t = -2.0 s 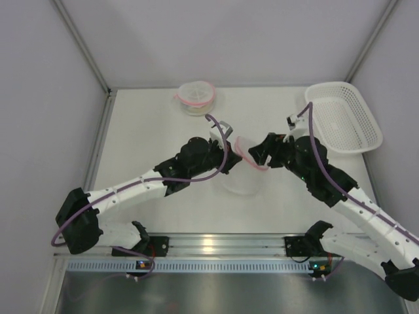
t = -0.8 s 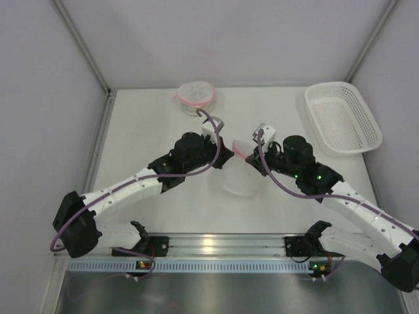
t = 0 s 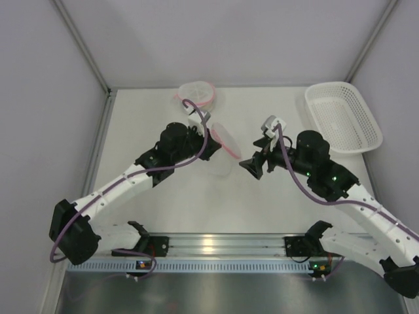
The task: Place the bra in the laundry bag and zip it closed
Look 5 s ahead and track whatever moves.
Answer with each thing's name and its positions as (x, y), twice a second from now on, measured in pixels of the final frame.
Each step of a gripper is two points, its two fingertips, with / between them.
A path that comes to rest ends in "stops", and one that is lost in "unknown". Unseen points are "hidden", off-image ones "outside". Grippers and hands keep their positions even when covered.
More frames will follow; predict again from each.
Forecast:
white mesh laundry bag with pink zipper: (220, 150) (227, 166) (226, 167) (221, 172) (219, 172) (222, 172) (234, 175) (234, 179) (237, 171) (236, 175) (234, 179)
robot's left gripper: (221, 145)/(221, 145) (221, 148)/(221, 148) (220, 154)/(220, 154) (218, 156)/(218, 156) (216, 155)/(216, 155) (213, 154)/(213, 154) (188, 144)/(188, 144) (194, 153)/(205, 157) (207, 150)/(217, 154) (210, 146)/(220, 149) (205, 155)/(216, 155)
robot's right gripper: (240, 162)/(253, 144) (225, 162)/(233, 147) (221, 155)/(228, 138) (219, 159)/(225, 144) (217, 165)/(224, 150) (222, 157)/(222, 157) (240, 159)/(240, 159) (240, 163)/(240, 163) (243, 161)/(243, 161) (237, 164)/(237, 164) (228, 180)/(232, 167)

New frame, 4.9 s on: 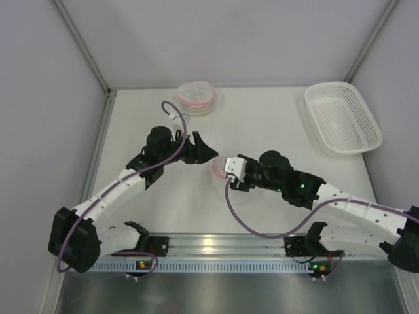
robot's left gripper: (207, 153)/(218, 154) (201, 163)/(212, 163) (194, 174)/(204, 174) (194, 184)/(203, 184) (196, 185)/(205, 184) (201, 183)/(209, 183) (199, 181)/(207, 181) (201, 183)/(208, 183) (211, 172)/(217, 174) (220, 181)/(229, 181) (224, 181)/(231, 181)
robot's right gripper: (229, 179)/(232, 165) (228, 190)/(232, 176) (222, 212)/(227, 194) (220, 204)/(227, 189) (222, 190)/(232, 176) (219, 205)/(230, 187) (222, 191)/(232, 181) (236, 181)/(236, 181) (233, 185)/(233, 185) stops

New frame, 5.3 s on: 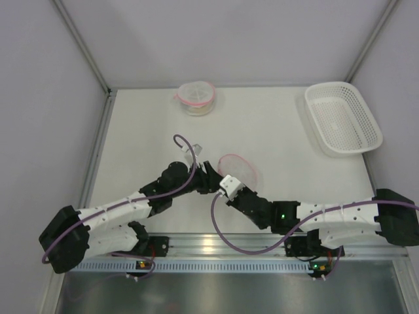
robot's left gripper: (224, 184)/(231, 183) (222, 186)/(229, 185) (222, 187)/(229, 186) (224, 188)/(230, 187) (224, 187)/(230, 186) (225, 185)/(229, 184) (228, 184)/(229, 184) (222, 182)/(222, 182) (211, 171)/(211, 171) (207, 165)/(207, 165) (210, 164)/(217, 166)

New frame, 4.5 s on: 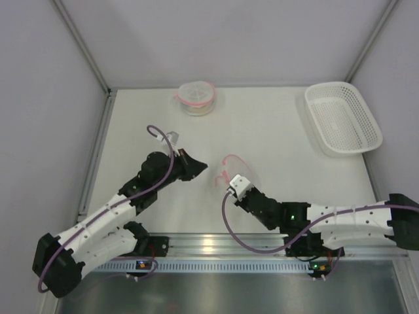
white mesh laundry bag with pink zipper: (240, 175) (237, 177) (235, 178) (235, 178) (236, 177) (233, 177) (229, 177) (230, 178) stops
robot's left gripper: (206, 165)/(206, 165) (210, 163)/(217, 165) (216, 180)/(224, 180) (222, 177)/(228, 176) (225, 176)/(225, 176) (217, 177)/(217, 177) (215, 178)/(215, 178) (213, 177)/(214, 177) (214, 181)/(220, 182) (219, 179)/(225, 180) (223, 179)/(226, 179)
robot's right gripper: (238, 187)/(238, 187) (234, 182)/(234, 182) (233, 184)/(233, 184) (232, 184)/(232, 184) (232, 184)/(232, 184) (230, 181)/(230, 181) (229, 181)/(229, 181) (235, 185)/(235, 185) stops

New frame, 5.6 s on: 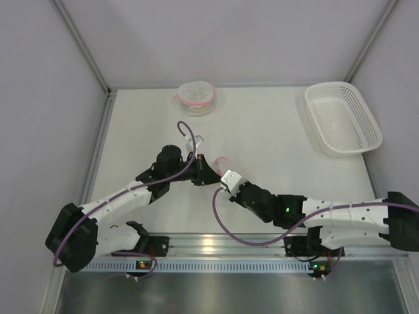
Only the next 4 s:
white mesh laundry bag with pink zipper: (232, 179) (227, 182) (224, 179) (270, 135) (317, 90) (292, 80) (269, 70) (248, 95) (242, 106)
robot's left gripper: (223, 180)/(223, 180) (212, 176)/(212, 176) (209, 168)/(209, 168) (187, 128)/(206, 131) (165, 120)/(184, 116) (166, 121)/(183, 116) (165, 121)/(182, 117) stops
robot's right gripper: (235, 184)/(235, 184) (237, 181)/(237, 181) (238, 168)/(238, 168) (266, 100)/(266, 100) (302, 74)/(302, 74) (266, 79)/(266, 79) (257, 55)/(257, 55) (241, 88)/(243, 83) (230, 92)/(250, 76)

